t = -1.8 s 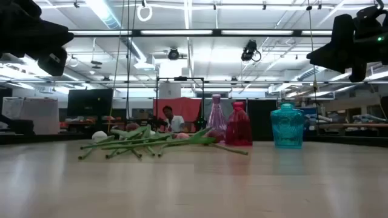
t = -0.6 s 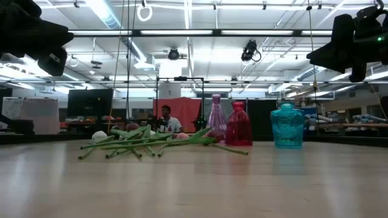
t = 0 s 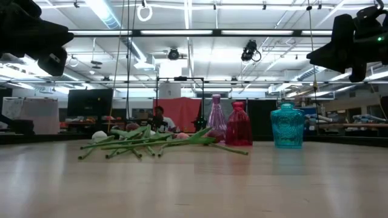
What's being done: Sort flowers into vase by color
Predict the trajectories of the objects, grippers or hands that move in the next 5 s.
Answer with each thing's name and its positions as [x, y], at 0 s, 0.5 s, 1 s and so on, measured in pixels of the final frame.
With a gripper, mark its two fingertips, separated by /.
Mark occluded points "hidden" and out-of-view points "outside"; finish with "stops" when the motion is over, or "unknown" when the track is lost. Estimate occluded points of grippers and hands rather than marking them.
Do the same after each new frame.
pink tulip: [203, 142] [203, 142] [203, 142] [203, 142] [203, 142] [203, 142] [203, 142] [203, 142] [203, 142] [210, 142] [220, 114]
red tulip: [170, 141] [170, 141] [170, 141] [170, 141] [170, 141] [170, 141] [170, 141] [170, 141] [170, 141] [167, 141] [167, 127]
robot's left gripper: [71, 37]/[66, 32] [72, 36]/[67, 31] [78, 15]/[73, 10] [92, 28]/[91, 25] [105, 30]/[105, 29] [105, 33]/[105, 32] [102, 33]/[101, 32] [103, 36]/[102, 35] [102, 37]/[101, 36] [101, 41]/[100, 40] [100, 41]/[100, 40]
robot's right gripper: [307, 57]/[310, 62] [307, 57]/[310, 62] [307, 51]/[310, 57] [294, 29]/[294, 37] [232, 23]/[236, 29] [186, 52]/[198, 62] [169, 116]/[191, 125] [208, 131]/[226, 130] [221, 148]/[233, 147] [230, 157]/[231, 157] [230, 107]/[230, 107]

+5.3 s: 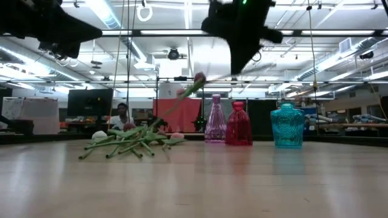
pink tulip: [223, 79] [232, 101] [240, 122] [249, 143] [249, 143] [248, 144] [234, 106] [217, 59] [207, 44] [206, 25] [215, 16]
red tulip: [172, 108] [169, 119] [166, 130] [162, 140] [162, 140] [162, 140] [165, 110] [169, 71] [174, 65] [175, 63] [194, 89]
white tulip: [109, 142] [108, 142] [107, 142] [106, 142] [106, 142] [106, 142] [104, 143] [101, 143] stops
robot's left gripper: [102, 33]/[101, 32] [106, 20]/[106, 19] [113, 39]/[113, 38] [117, 35]/[116, 34] [117, 36]/[116, 35] [116, 36]/[116, 36] [116, 38]/[116, 37] [116, 38]/[116, 37] [141, 66]/[143, 60] [172, 74]/[178, 68] [174, 74]/[175, 74]
robot's right gripper: [236, 71]/[236, 71] [235, 46]/[235, 46] [229, 88]/[233, 88] [228, 124]/[232, 123] [230, 144]/[237, 142] [234, 149]/[239, 147] [237, 126]/[237, 126] [214, 53]/[214, 53] [205, 46]/[205, 46] [203, 22]/[203, 22] [218, 9]/[218, 9]

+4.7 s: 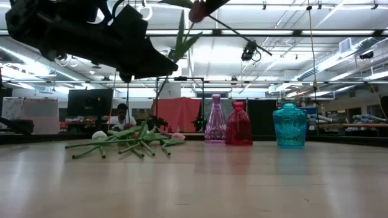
pink tulip: [207, 15] [221, 16] [235, 19] [252, 28] [250, 34] [233, 38] [217, 43] [220, 65] [223, 77] [224, 79] [224, 80]
red tulip: [174, 62] [207, 107] [233, 143] [233, 143] [233, 143] [233, 143] [233, 143] [233, 143] [233, 143] [231, 144] [229, 145]
robot's left gripper: [173, 73]/[178, 69] [173, 71]/[173, 71] [160, 75]/[160, 75] [152, 72]/[152, 72] [143, 55]/[143, 54] [142, 69]/[142, 69] [140, 75]/[140, 75] [137, 81]/[137, 80] [130, 98]/[131, 95] [139, 130]/[144, 132] [133, 142]/[133, 143]
robot's right gripper: [205, 15]/[205, 15] [228, 8]/[229, 8] [232, 24]/[232, 24] [245, 34]/[245, 34] [247, 26]/[247, 26] [224, 25]/[224, 25] [213, 36]/[213, 36] [213, 68]/[215, 69] [247, 66]/[251, 68] [258, 74]/[262, 76] [247, 70]/[250, 71]

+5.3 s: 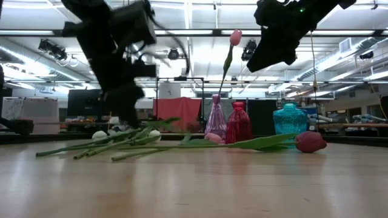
red tulip: [144, 127] [172, 68] [181, 40] [181, 39] [181, 38] [211, 29] [234, 24] [240, 24] [242, 29] [244, 34] [240, 59]
robot's left gripper: [137, 126]/[137, 126] [176, 70]/[176, 69] [186, 39]/[186, 39] [186, 39]/[186, 38] [186, 37]/[186, 37] [178, 47]/[178, 36] [160, 55]/[158, 45] [159, 57]/[157, 46] [159, 58]/[157, 47] [159, 58]/[157, 47] [155, 100]/[157, 90]
robot's right gripper: [248, 67]/[251, 70] [217, 45]/[219, 52] [202, 26]/[206, 33] outside/[206, 6] [204, 0]/[205, 2] [216, 8]/[216, 9] outside [242, 1]/[243, 1] outside [244, 1]/[244, 2] [242, 22]/[245, 24]

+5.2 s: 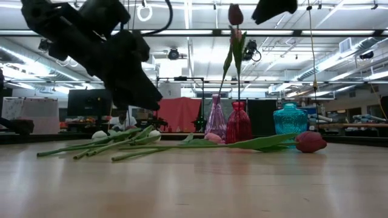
red tulip: [228, 145] [228, 145] [228, 145] [232, 88] [211, 41] [196, 3] [199, 3] [220, 7] [253, 14] [250, 33] [245, 47]
robot's left gripper: [159, 110]/[160, 101] [203, 126]/[204, 122] [215, 149]/[216, 152] [220, 94]/[220, 94] outside outside outside outside [206, 21]/[203, 6] [192, 87]/[194, 78] [186, 105]/[189, 98]
robot's right gripper: [253, 20]/[257, 24] outside/[269, 5] outside outside outside outside outside outside [255, 9]/[256, 9] [245, 29]/[245, 30] [241, 32]/[242, 32]

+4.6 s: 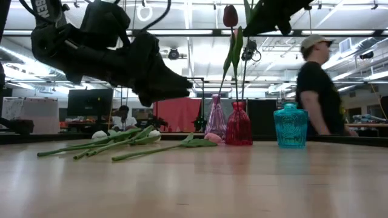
red tulip: [248, 38] [244, 50] [241, 62] [238, 71] stops
pink tulip: [176, 146] [176, 146] [176, 146] [176, 146] [177, 146] [181, 147] [178, 147] [180, 142] [188, 119] [206, 77] [217, 31]
robot's left gripper: [189, 95]/[192, 88] [186, 105]/[189, 98] [187, 104]/[189, 97] [169, 137]/[172, 131] [167, 138]/[173, 137] [172, 152]/[177, 152] [170, 141]/[175, 140] [170, 155]/[172, 156] [178, 128]/[178, 128] [207, 74]/[207, 74] [218, 26]/[218, 25]
robot's right gripper: [243, 34]/[244, 35] [242, 26]/[242, 27] [237, 40]/[238, 40] [253, 68]/[254, 68] [271, 49]/[273, 50] [274, 41]/[276, 43] [274, 39]/[276, 41] [273, 38]/[274, 41] [276, 16]/[276, 24] outside/[282, 4] outside

